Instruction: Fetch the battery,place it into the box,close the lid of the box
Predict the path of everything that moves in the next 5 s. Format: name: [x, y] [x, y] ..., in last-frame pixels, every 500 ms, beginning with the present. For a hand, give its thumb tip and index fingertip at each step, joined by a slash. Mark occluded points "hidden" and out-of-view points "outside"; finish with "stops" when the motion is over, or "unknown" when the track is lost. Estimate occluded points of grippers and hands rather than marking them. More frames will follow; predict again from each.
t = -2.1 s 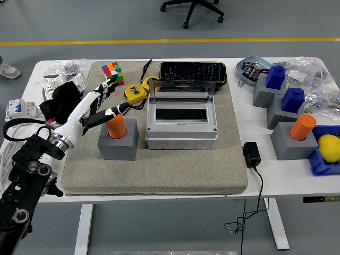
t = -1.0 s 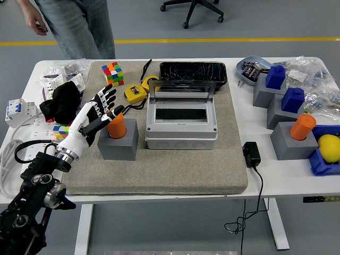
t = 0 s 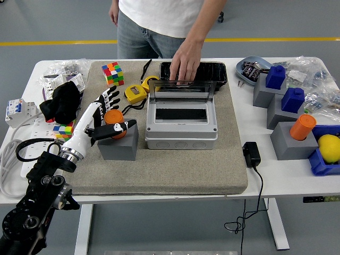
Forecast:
orange cylinder battery: [116, 126] [116, 126] [116, 126] [116, 126] [114, 128] [112, 127] [109, 124] [117, 109] [148, 96] [187, 111] [177, 112]
white and black robot hand: [136, 122]/[116, 87] [139, 124]/[124, 93] [142, 126]/[132, 105] [142, 125]/[130, 111] [142, 125]/[126, 117] [141, 123]/[122, 115] [138, 116]/[120, 109] [149, 102]/[130, 95] [184, 100]/[165, 82] [224, 123]/[205, 91] [214, 122]/[196, 95]
human hand on the left: [116, 22]/[117, 26] [132, 20]/[132, 24] [133, 27]/[133, 30] stops
human hand on the right: [172, 72]/[172, 82] [178, 78]/[173, 89] [181, 81]/[175, 93] stops

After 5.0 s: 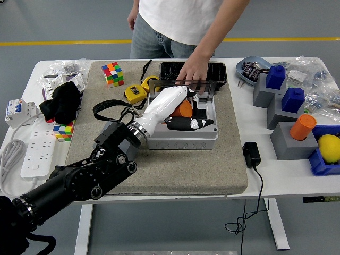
orange cylinder battery: [177, 112] [173, 115] [171, 110] [170, 109] [170, 110] [169, 115] [186, 114] [190, 115] [189, 115] hidden hidden
white and black robot hand: [214, 122]/[196, 95] [209, 124]/[192, 98] [206, 116]/[190, 91] [205, 116]/[188, 91] [205, 117]/[190, 91] [212, 124]/[200, 99] [236, 129]/[234, 121] [226, 77]/[249, 94] [155, 11]/[194, 22] [137, 19]/[163, 12] [167, 51]/[172, 34]
human hand on the right: [181, 82]/[175, 93] [181, 82]/[175, 93] [181, 82]/[175, 93] [181, 82]/[175, 93] [181, 82]/[175, 93] [181, 82]/[175, 93] [181, 82]/[175, 93] [210, 83]/[209, 91] [207, 102]/[204, 103] [210, 115]/[203, 114] [215, 102]/[210, 105]

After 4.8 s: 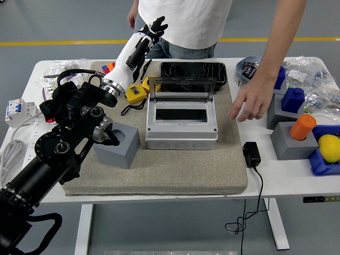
transparent box lid: [182, 89] [182, 89] [182, 89] [182, 89] [182, 93] [183, 103] [182, 108] stops
white and black robot hand: [149, 39]/[164, 18] [193, 70]/[184, 57] [184, 84]/[171, 61] [187, 94]/[172, 73] [199, 104]/[184, 82] [206, 119]/[192, 98] [218, 110]/[204, 88] [205, 77]/[205, 64] [122, 29]/[148, 31] [50, 33]/[73, 35] [63, 71]/[67, 70]
human hand on the left: [132, 25]/[133, 28] [131, 28]/[132, 31] [131, 28]/[132, 31] [130, 28]/[131, 31] [130, 28]/[131, 31] [125, 26]/[126, 29] outside outside outside outside outside
human hand on the right: [234, 117]/[229, 116] [187, 79]/[182, 88] [185, 84]/[181, 94] [185, 84]/[181, 94] [185, 81]/[181, 91] [183, 85]/[187, 95] [179, 82]/[189, 91] [128, 60]/[136, 69] [57, 31]/[55, 41] outside outside

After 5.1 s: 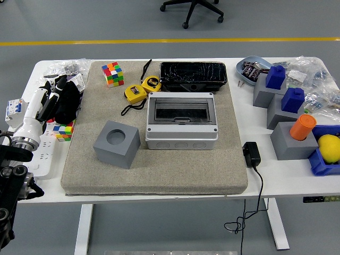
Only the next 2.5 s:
white and black robot hand: [65, 78]/[66, 76] [69, 86]/[68, 85] [81, 88]/[84, 85] [86, 89]/[90, 86] [88, 90]/[92, 86] [90, 91]/[94, 88]

